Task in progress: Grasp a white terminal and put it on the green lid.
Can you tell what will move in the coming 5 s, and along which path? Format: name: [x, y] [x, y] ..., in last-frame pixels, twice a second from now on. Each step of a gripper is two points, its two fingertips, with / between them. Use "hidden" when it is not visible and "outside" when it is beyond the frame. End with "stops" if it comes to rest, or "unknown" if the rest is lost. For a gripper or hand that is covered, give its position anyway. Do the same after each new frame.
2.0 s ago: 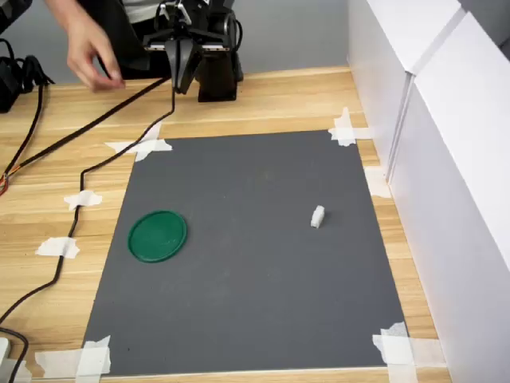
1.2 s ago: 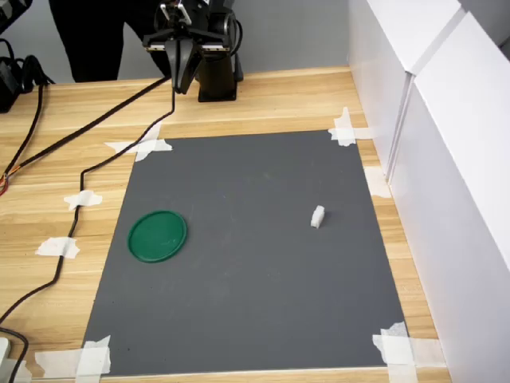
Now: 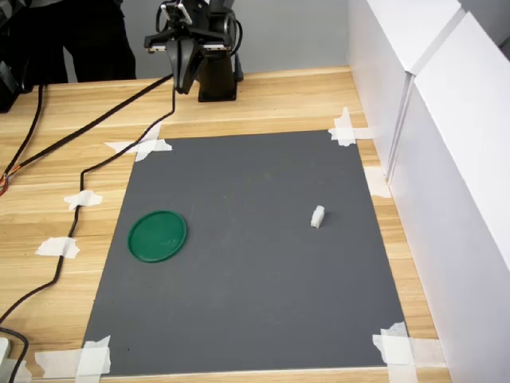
gripper: [183, 95]/[183, 95] [185, 95]/[185, 95] [185, 95]/[185, 95] [185, 95]/[185, 95] [171, 82]/[171, 82] [155, 80]/[155, 80] [179, 107]/[179, 107] [201, 117]/[186, 120] [265, 129]/[217, 146] [335, 166]/[288, 184] [338, 195]/[293, 212]

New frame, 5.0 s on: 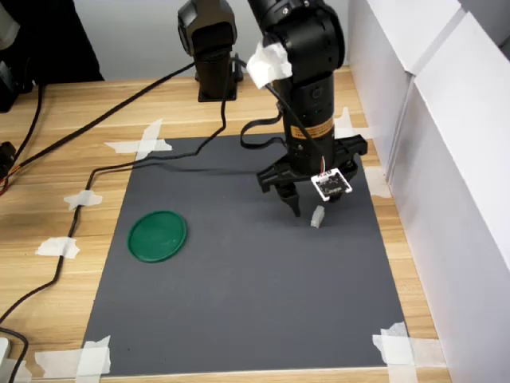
white terminal: [318, 216] [318, 216] [318, 216] [319, 217] [321, 212] [254, 214] [187, 216] [147, 220] [147, 227] stops
gripper: [338, 195]/[293, 212] [337, 206]/[293, 222] [336, 211]/[299, 225] [329, 216]/[312, 223] [324, 215]/[318, 218] [269, 189]/[262, 191] [142, 195]/[134, 196] [158, 225]/[152, 227] [157, 229]/[149, 231] [164, 224]/[125, 231] [156, 154]/[116, 156]

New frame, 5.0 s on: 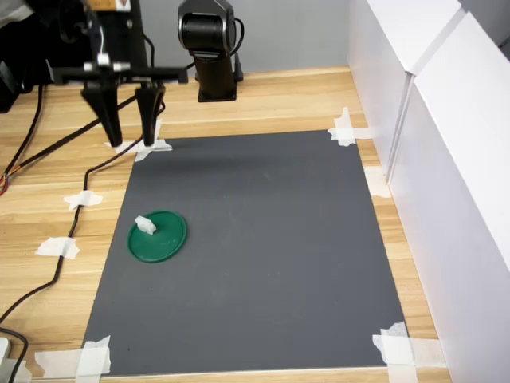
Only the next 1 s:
gripper: [156, 154]/[116, 156] [160, 97]/[160, 97] [194, 100]/[194, 100]

